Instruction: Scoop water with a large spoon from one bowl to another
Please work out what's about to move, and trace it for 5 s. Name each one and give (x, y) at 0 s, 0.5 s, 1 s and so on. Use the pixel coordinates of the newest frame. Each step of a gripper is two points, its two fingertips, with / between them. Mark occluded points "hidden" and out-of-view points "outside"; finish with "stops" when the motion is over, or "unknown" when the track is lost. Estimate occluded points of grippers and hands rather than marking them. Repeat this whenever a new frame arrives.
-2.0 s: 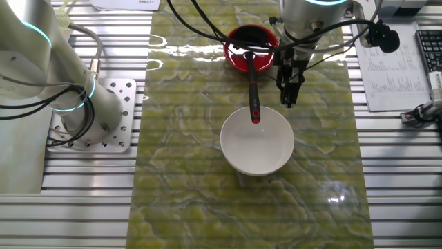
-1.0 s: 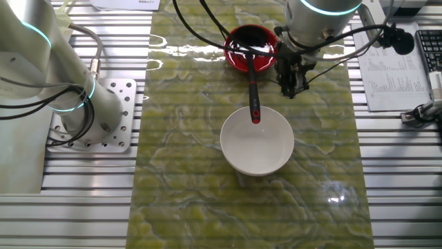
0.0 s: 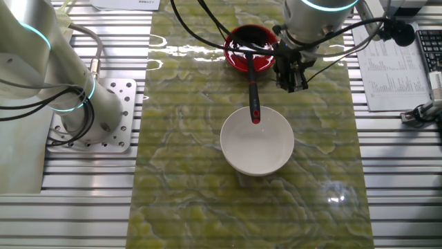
black robot gripper: (279, 86)/(291, 92) (277, 84)/(291, 89) (273, 81)/(289, 85) (269, 79)/(285, 82) (263, 74)/(278, 77) (258, 70)/(273, 74) (254, 69)/(271, 73) (252, 69)/(270, 74) (251, 70)/(269, 74) (249, 71)/(268, 74) (248, 72)/(268, 75)

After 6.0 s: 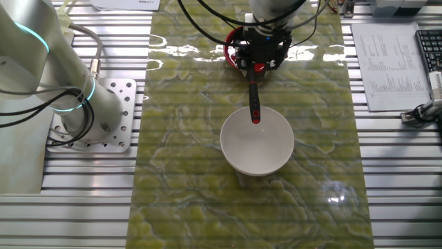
black robot gripper: (244, 74)/(267, 75) (244, 74)/(267, 75) (244, 74)/(267, 75) (245, 76)/(267, 77) (244, 77)/(266, 78) (244, 78)/(265, 79) (243, 79)/(264, 80) (243, 80)/(262, 81) (244, 82)/(263, 83) stops

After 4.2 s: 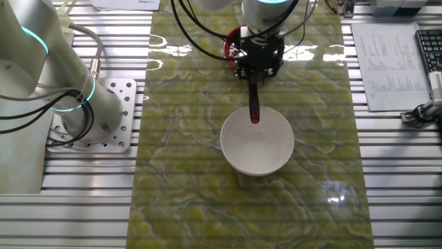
black ladle with red-tipped handle: (251, 70) (251, 70) (252, 69) (252, 68) (252, 66) (251, 64) (251, 62) (250, 59) (249, 57) (249, 55) (249, 53)
red bowl: (251, 48) (251, 48) (250, 47) (250, 46) (250, 44) (250, 41) (250, 39) (249, 36) (249, 33) stops
black robot gripper: (244, 83)/(264, 84) (244, 84)/(262, 85) (244, 86)/(262, 86) (243, 88)/(262, 88) (243, 90)/(262, 89) (242, 87)/(261, 86) (243, 85)/(259, 85) (244, 82)/(257, 82) (245, 81)/(256, 81) (246, 79)/(256, 79) (245, 76)/(256, 76)

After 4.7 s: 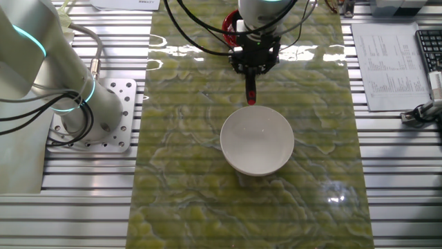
black ladle with red-tipped handle: (249, 55) (249, 53) (248, 50) (248, 48) (248, 47) (249, 45) (250, 43) (251, 40) (252, 37) stops
black robot gripper: (246, 77)/(256, 77) (245, 75)/(256, 75) (244, 69)/(255, 70) (243, 65)/(254, 65) (243, 63)/(255, 64) (242, 61)/(255, 62) (244, 58)/(258, 60) (244, 55)/(258, 57) (246, 50)/(260, 53) stops

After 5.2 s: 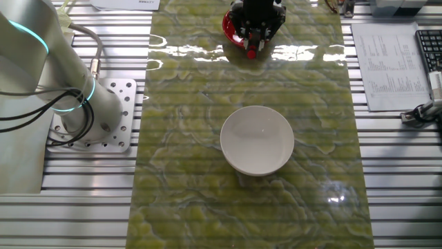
black ladle with red-tipped handle: (251, 34) (252, 33) (252, 32) (251, 31) (251, 31) (251, 32) (251, 32) (250, 31) (249, 29) (243, 27) (241, 29)
black robot gripper: (246, 47)/(260, 49) (247, 46)/(260, 47) (246, 45)/(260, 47) (245, 44)/(259, 47) (245, 44)/(259, 47) (245, 44)/(259, 47) (245, 44)/(259, 47) (244, 43)/(258, 45) (241, 40)/(256, 43) (232, 40)/(246, 43) (230, 43)/(244, 46)

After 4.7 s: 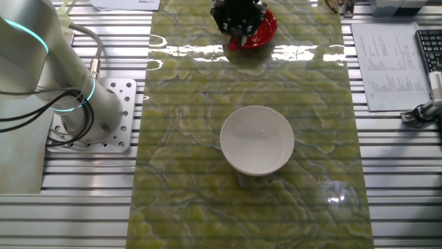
black ladle with red-tipped handle: (240, 28) (242, 30) (244, 33) (246, 35) (249, 37) (252, 41) (252, 42) (253, 39) (253, 37) (251, 33) (249, 28)
black robot gripper: (229, 40)/(242, 44) (231, 44)/(245, 47) (233, 49)/(248, 50) (236, 52)/(250, 52) (239, 54)/(254, 54) (245, 59)/(260, 57) (248, 61)/(263, 58) (249, 57)/(265, 54) (251, 53)/(267, 49) (249, 45)/(264, 43) (246, 39)/(261, 36)

